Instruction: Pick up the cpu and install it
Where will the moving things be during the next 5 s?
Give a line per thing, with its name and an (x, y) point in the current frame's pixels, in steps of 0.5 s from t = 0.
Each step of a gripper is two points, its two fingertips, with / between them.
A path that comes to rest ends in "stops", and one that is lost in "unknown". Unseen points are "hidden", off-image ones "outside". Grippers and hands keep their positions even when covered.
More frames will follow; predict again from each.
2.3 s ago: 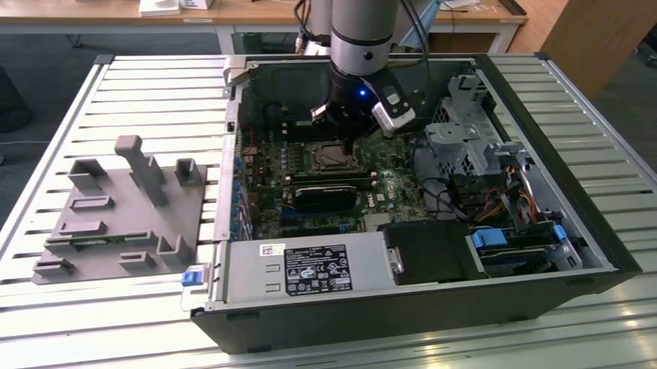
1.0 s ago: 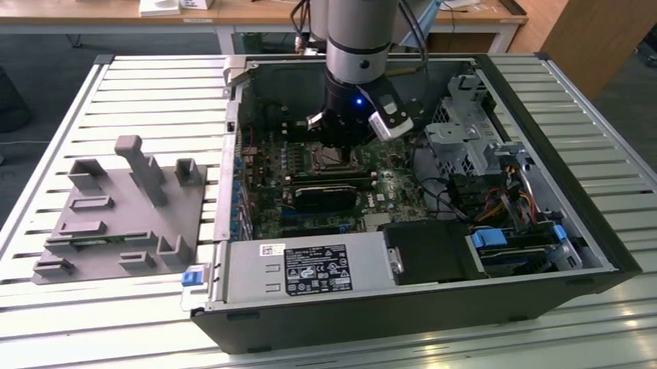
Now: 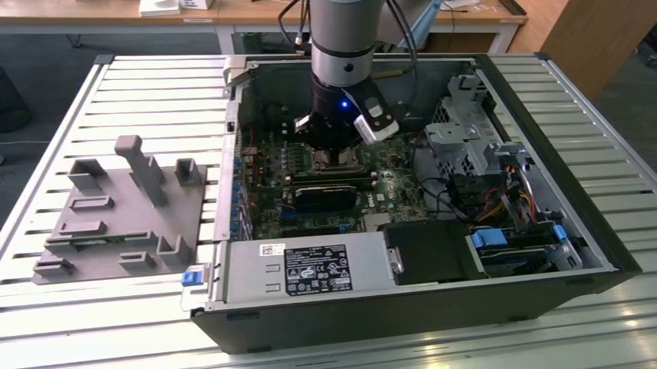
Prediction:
gripper: (333, 168)/(333, 168) (332, 171)/(332, 171) (331, 173)/(331, 173) (328, 173)/(328, 173) (326, 174)/(326, 174) (326, 176)/(326, 176) (324, 175)/(324, 175) (322, 176)/(322, 176) stops

